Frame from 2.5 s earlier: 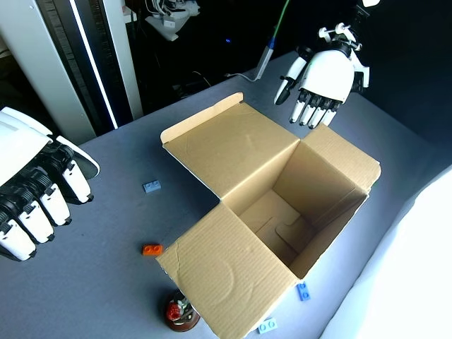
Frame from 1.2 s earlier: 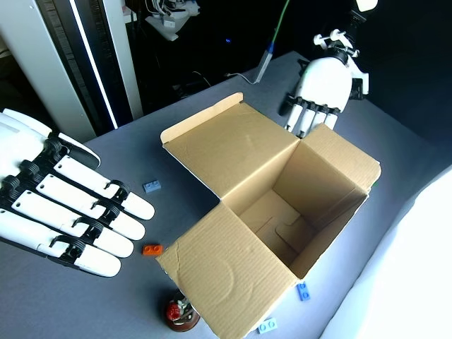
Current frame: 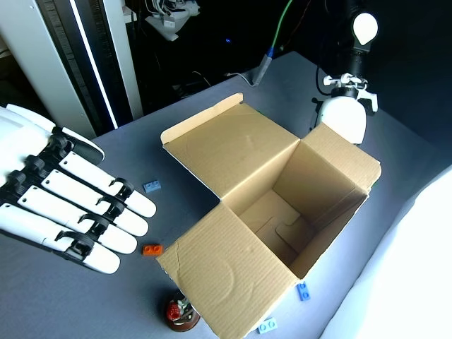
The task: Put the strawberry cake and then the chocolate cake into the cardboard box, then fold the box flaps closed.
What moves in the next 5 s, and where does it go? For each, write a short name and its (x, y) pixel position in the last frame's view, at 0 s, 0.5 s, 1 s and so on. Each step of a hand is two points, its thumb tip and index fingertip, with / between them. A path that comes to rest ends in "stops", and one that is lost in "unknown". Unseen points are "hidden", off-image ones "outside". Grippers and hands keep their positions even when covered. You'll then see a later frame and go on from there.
strawberry cake: hidden hidden hidden hidden hidden hidden hidden hidden (362, 138) (374, 134) (388, 128)
right robot hand: (309, 143)/(315, 166) (310, 150)/(314, 171) (312, 156)/(314, 175) (316, 159)/(318, 176) (315, 162)/(316, 177) (317, 160)/(319, 176) (325, 154)/(329, 170) (335, 146)/(343, 164) (345, 140)/(363, 158) (358, 136)/(376, 153) (369, 133)/(385, 148)

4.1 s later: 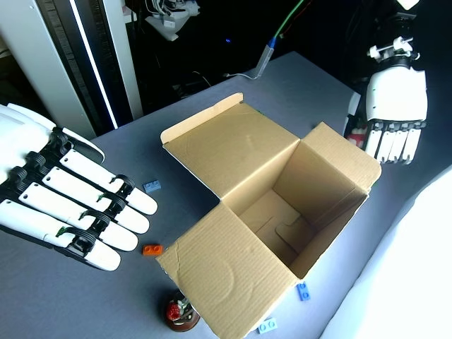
strawberry cake: (362, 138) (377, 133) (388, 127) (377, 121) (345, 124) (316, 140) (306, 166) (301, 189) (285, 214) stops
left robot hand: (101, 158)/(154, 208) (101, 158)/(154, 207) (102, 158)/(154, 207) (101, 159)/(153, 208) (100, 160)/(153, 209) (101, 159)/(153, 209) (102, 158)/(155, 207) (103, 156)/(157, 205) (105, 160)/(157, 212) (114, 202)/(159, 276) (128, 247)/(167, 338)
right robot hand: (347, 138)/(367, 157) (360, 136)/(378, 152) (370, 132)/(386, 147) (358, 128)/(372, 142) (329, 128)/(332, 144) (301, 136)/(288, 157) (291, 157)/(273, 179) (287, 174)/(274, 203) (285, 164)/(270, 221) (294, 148)/(299, 215) (306, 130)/(332, 199)

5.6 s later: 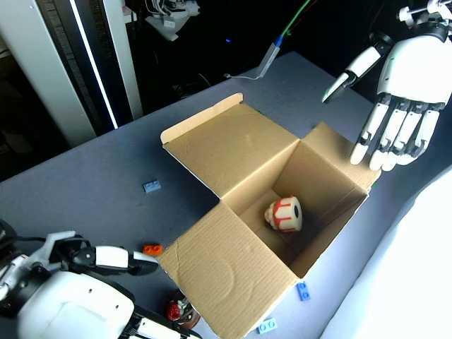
chocolate cake: (182, 311) (183, 310) (183, 309) (184, 309) (184, 309) (184, 309) (180, 303) (153, 297) (125, 290) (129, 299) hidden
left robot hand: (156, 266)/(208, 338) (164, 270)/(215, 338) (173, 274)/(221, 338) (181, 278)/(227, 338) (179, 280)/(227, 338) (180, 282)/(223, 338) (182, 285)/(203, 321) (156, 281)/(177, 314) (130, 277)/(150, 307) (135, 281)/(163, 314) (212, 226)/(244, 258)
right robot hand: (325, 101)/(355, 162) (313, 98)/(337, 154) (301, 96)/(320, 146) (289, 93)/(302, 138) (280, 97)/(292, 141) (280, 97)/(292, 141) (280, 98)/(292, 142) (278, 99)/(292, 142) (277, 100)/(291, 142) (278, 102)/(294, 142) (278, 104)/(295, 143)

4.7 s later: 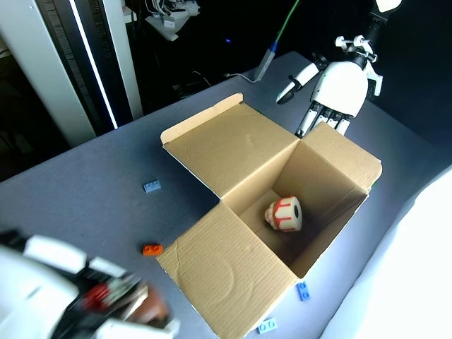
chocolate cake: (130, 302) hidden hidden hidden hidden hidden hidden hidden (270, 242) stops
left robot hand: (137, 283)/(168, 316) (263, 187)/(295, 219) (282, 179)/(309, 200) (293, 180)/(318, 200) (288, 184)/(318, 200) (287, 172)/(340, 191) (276, 164)/(340, 185) (215, 154)/(300, 196) (128, 189)/(191, 261) (113, 222)/(160, 282) (106, 224)/(154, 277)
right robot hand: (278, 102)/(295, 143) (278, 105)/(295, 143) (278, 105)/(295, 143) (278, 105)/(295, 143) (279, 106)/(295, 143) (279, 107)/(295, 144) (280, 108)/(297, 144) (288, 112)/(314, 143) (297, 117)/(326, 142) (311, 111)/(344, 140) (317, 105)/(351, 139)

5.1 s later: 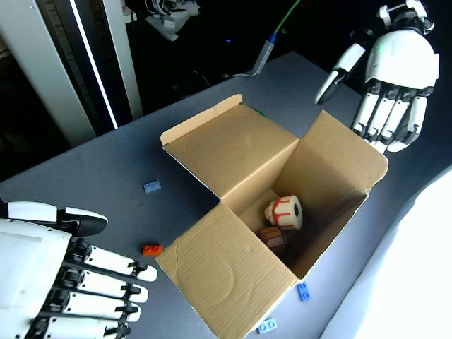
cardboard box: (271, 211) (265, 213) (265, 213) (265, 211) (267, 203) (270, 201) (273, 205) (273, 205) (272, 203) (268, 198) (268, 198)
left robot hand: (105, 223)/(155, 275) (121, 228)/(165, 273) (146, 257)/(185, 309) (181, 242)/(222, 297) (200, 212)/(261, 280) (210, 189)/(274, 232) (214, 186)/(271, 227) (213, 186)/(270, 229) (211, 190)/(271, 233) (186, 206)/(249, 265) (97, 248)/(130, 327)
right robot hand: (318, 103)/(352, 138) (293, 98)/(315, 151) (275, 107)/(290, 159) (269, 114)/(285, 166) (276, 113)/(293, 166) (304, 111)/(330, 162) (314, 110)/(342, 159) (304, 109)/(323, 155) (286, 98)/(299, 141) (265, 92)/(273, 131) (239, 80)/(244, 117)

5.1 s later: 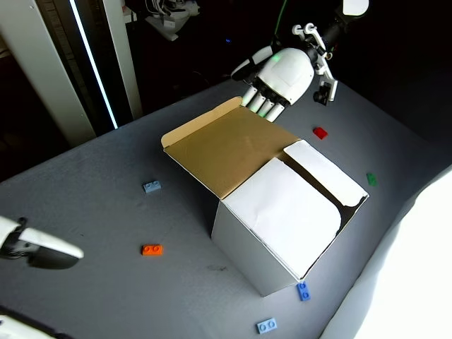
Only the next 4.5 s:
cardboard box: (268, 198) (270, 196) (282, 188) (295, 215) stops
left robot hand: (80, 256)/(106, 338) (64, 237)/(99, 338) (58, 237)/(93, 338) (59, 230)/(88, 336) (57, 231)/(86, 337) (55, 232)/(84, 337) (53, 232)/(82, 338) (47, 239)/(57, 328) (41, 245)/(32, 319) (36, 251)/(13, 312)
right robot hand: (234, 78)/(238, 114) (228, 71)/(236, 104) (242, 64)/(258, 88) (263, 74)/(278, 129) (276, 90)/(299, 145) (288, 106)/(319, 160) (301, 122)/(340, 175) (297, 112)/(327, 153) (293, 101)/(313, 132) (290, 93)/(302, 114)

